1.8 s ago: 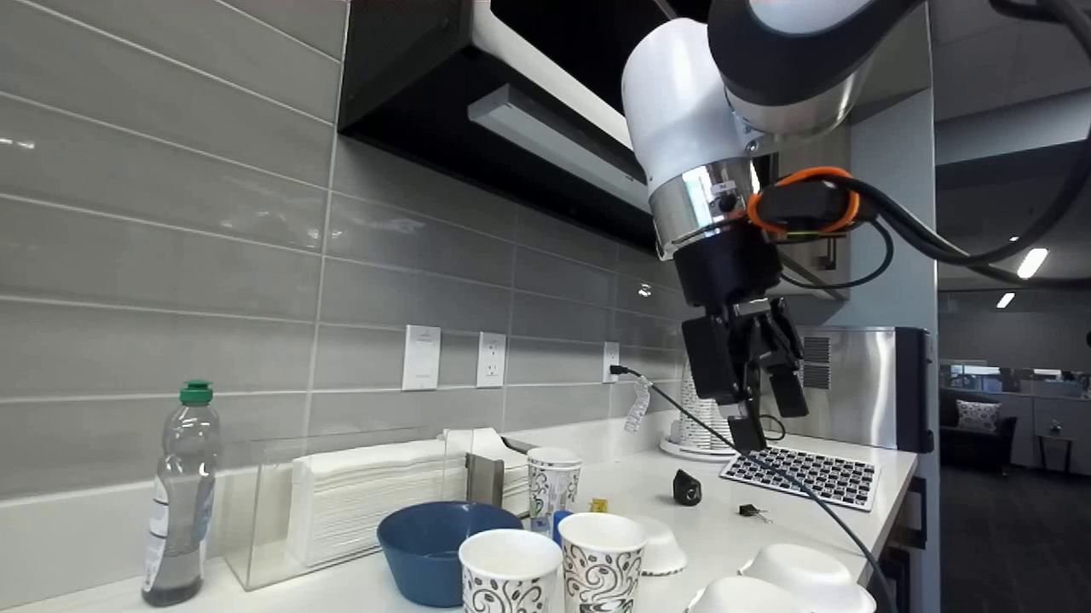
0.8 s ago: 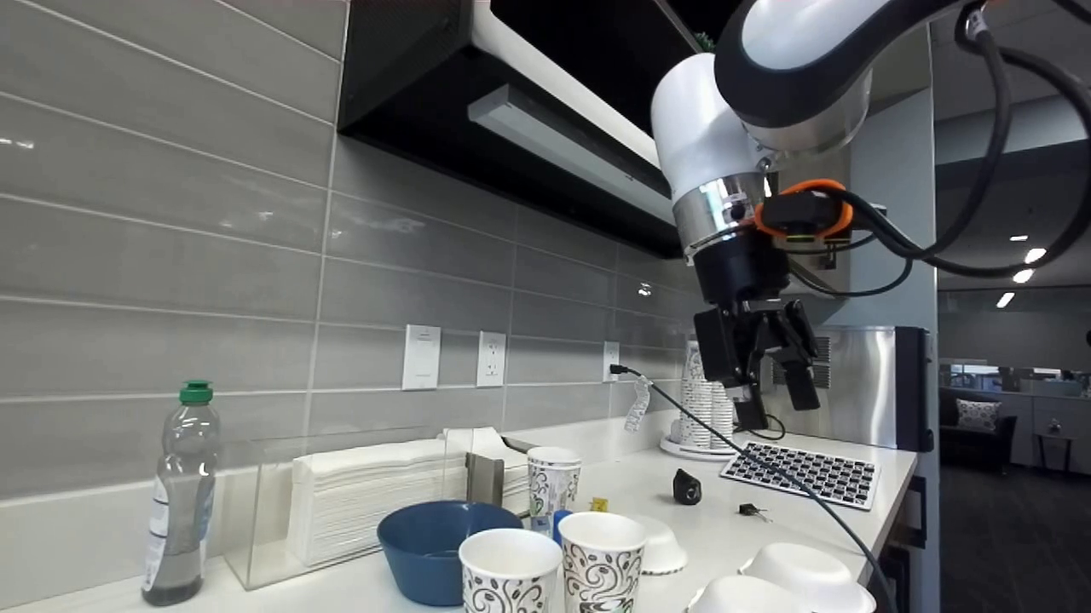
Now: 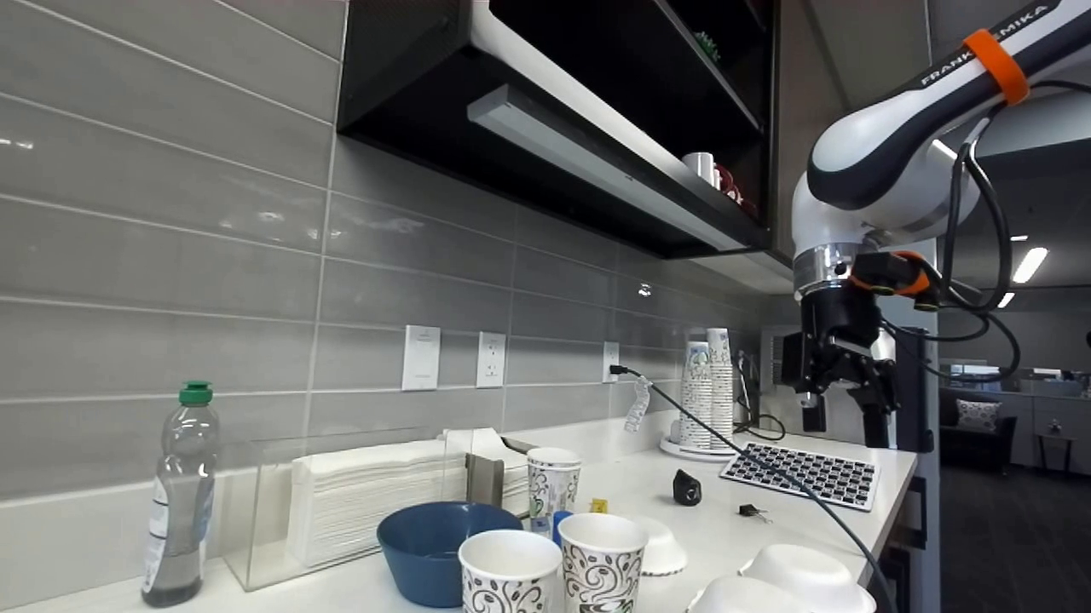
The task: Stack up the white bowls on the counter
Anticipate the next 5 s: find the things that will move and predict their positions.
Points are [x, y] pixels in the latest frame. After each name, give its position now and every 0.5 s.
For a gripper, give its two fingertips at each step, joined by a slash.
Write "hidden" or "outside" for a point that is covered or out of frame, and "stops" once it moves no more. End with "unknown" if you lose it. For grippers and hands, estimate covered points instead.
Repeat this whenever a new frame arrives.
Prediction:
gripper: [876, 447]/[817, 433] [885, 453]/[824, 438] [927, 494]/[867, 464] [935, 512]/[875, 477] [941, 525]/[884, 487] [921, 557]/[877, 510] [911, 578]/[879, 527] [906, 600]/[873, 543] [891, 608]/[861, 548] outside/[866, 559] outside/[864, 578]

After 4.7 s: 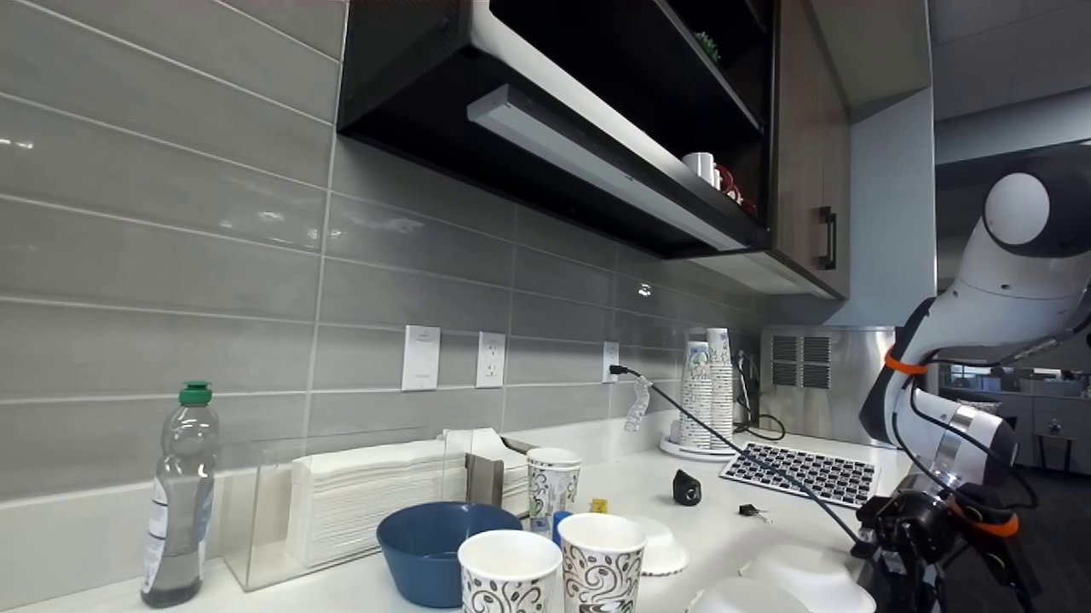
white paper bowl: [805, 581] [805, 581] [805, 581] [804, 581] [803, 580] [803, 579] [803, 576] [801, 565] [795, 545] [758, 517] [721, 489]
gripper: outside/[865, 564] outside/[865, 585] outside/[866, 580] outside/[868, 584] [878, 611]/[871, 594] [875, 605]/[875, 604] [874, 600]/[873, 599] [871, 587]/[871, 586] [865, 567]/[865, 567] [835, 530]/[835, 530] [782, 506]/[782, 506]

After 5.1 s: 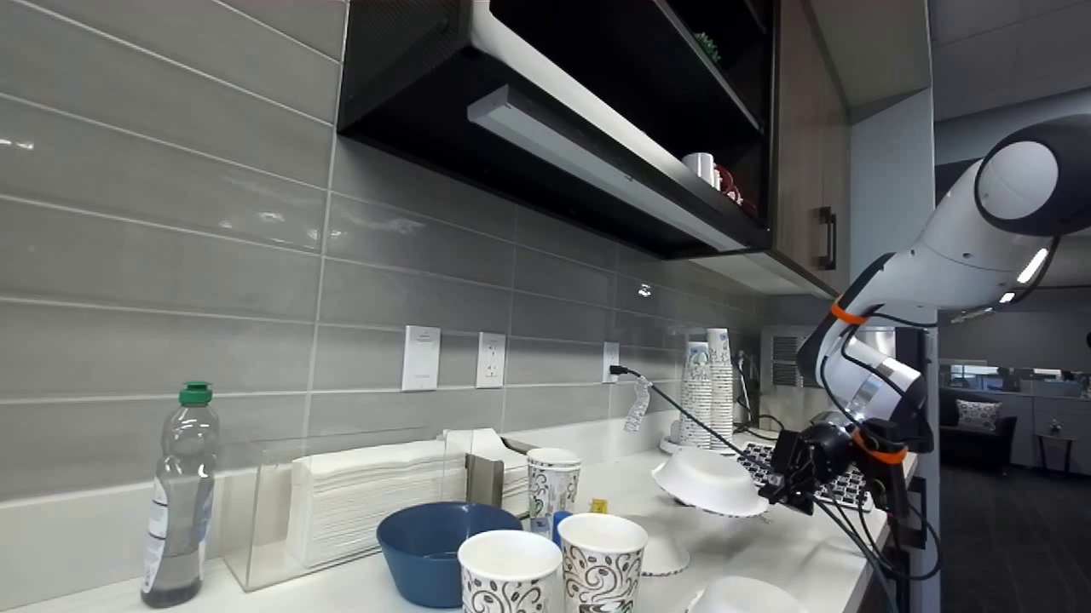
white paper bowl: [711, 482] [702, 484] [701, 485] [690, 493] [672, 503] [661, 509] [652, 512] [646, 525] [643, 543] stops
gripper: [769, 502]/[769, 502] [758, 500]/[758, 500] [758, 501]/[758, 500] [744, 506]/[744, 505] [728, 511]/[728, 511] [715, 515]/[715, 514] [704, 515]/[704, 515] [700, 520]/[699, 520] [704, 530]/[692, 509] [732, 538]/[699, 492] [748, 539]/[709, 489]

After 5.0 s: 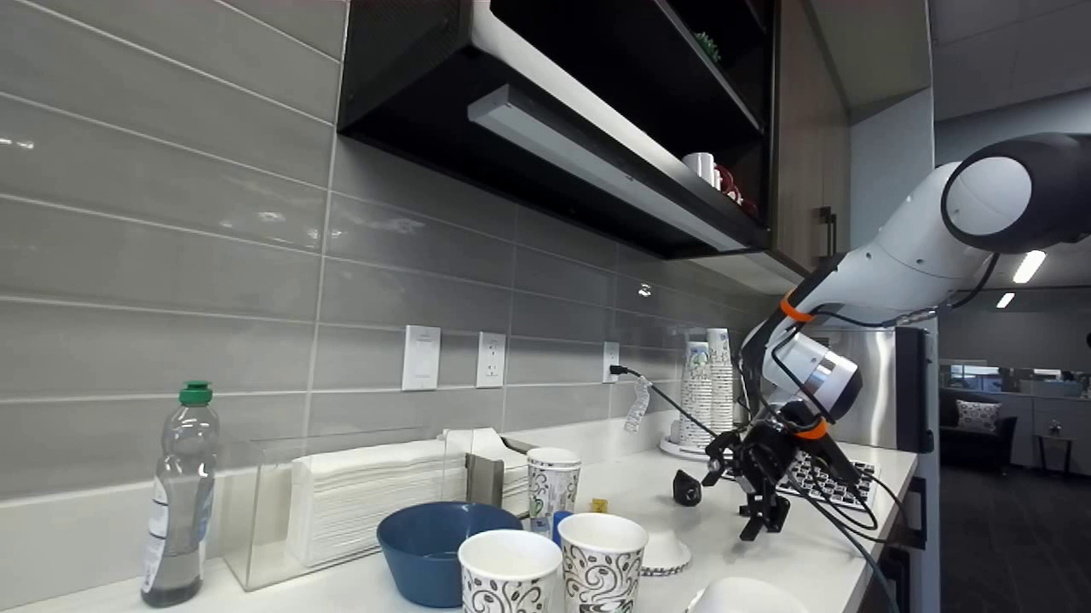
gripper: [748, 539]/[709, 489] [772, 557]/[731, 505] [810, 572]/[768, 511] [851, 597]/[801, 527] [865, 610]/[815, 539] outside/[825, 552] outside/[839, 581] outside/[849, 583] outside/[860, 574] outside/[858, 581] outside/[855, 589]

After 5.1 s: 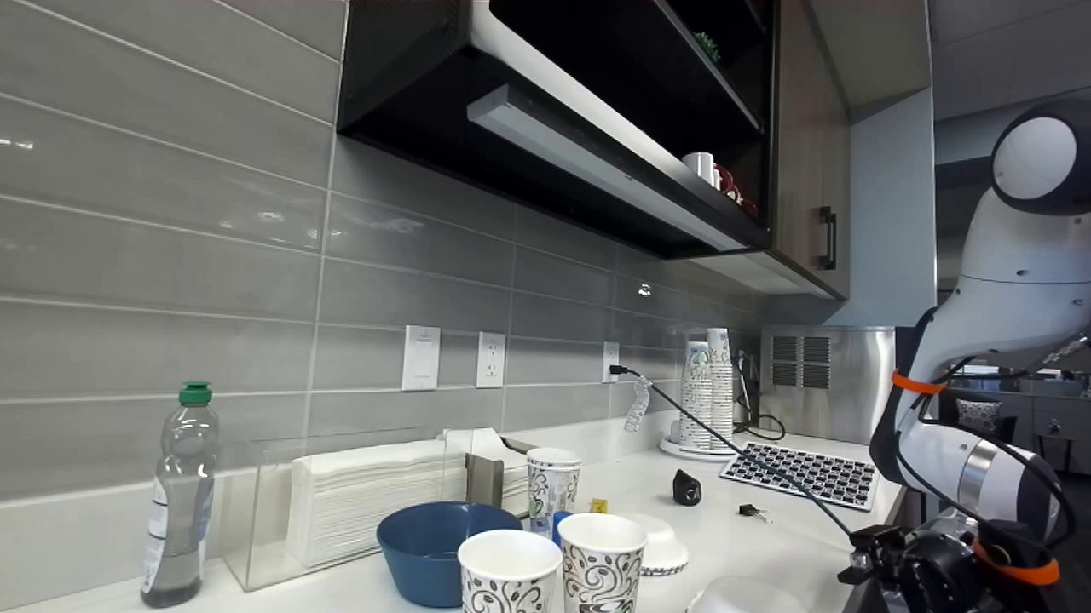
gripper: outside/[855, 591] outside/[851, 601] outside outside outside outside outside/[839, 604] outside outside outside outside

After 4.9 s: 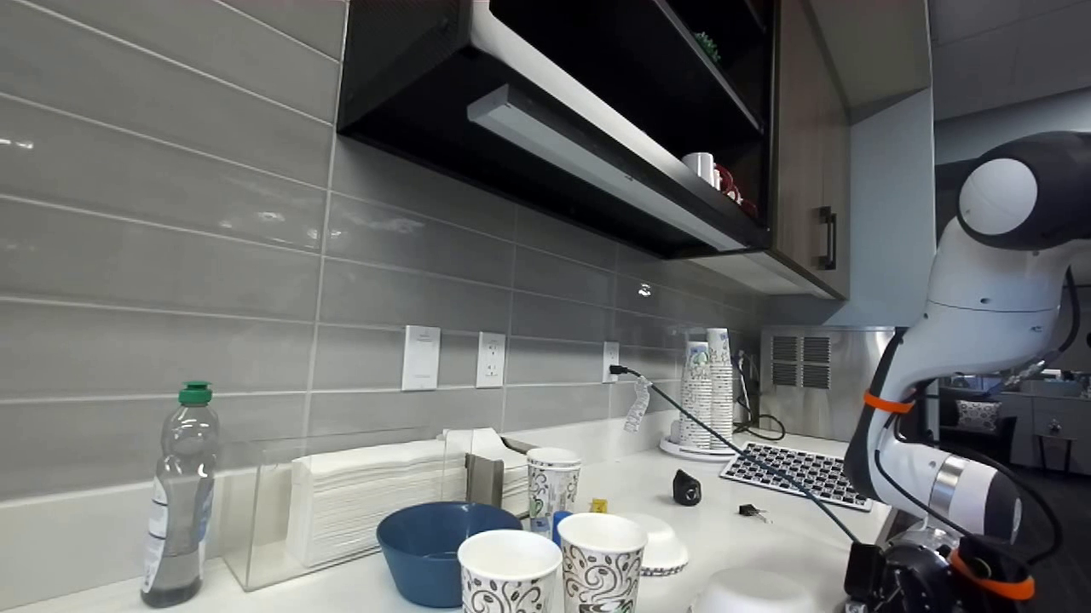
white paper bowl: [641, 543] [641, 543] [641, 543] [641, 543] [641, 543] [641, 543] [641, 543] [642, 543] [652, 543] [665, 543] [672, 543]
white paper bowl: [759, 606] [749, 571] [716, 537] [679, 503] [645, 476] [641, 491] [641, 502] [645, 511] [653, 521] [667, 531] [673, 538]
white paper bowl: [639, 547] [639, 547] [639, 547] [639, 547] [639, 547] [639, 547] [639, 547] [641, 547] [650, 547] [664, 547] [672, 547]
gripper: outside outside [767, 523]/[767, 522] [712, 484]/[712, 483] [695, 493]/[695, 493] [686, 506]/[685, 506] [687, 512]/[687, 512] [690, 523]/[689, 523] [696, 532]/[696, 531] [714, 549]/[714, 548] [747, 559]/[722, 529]

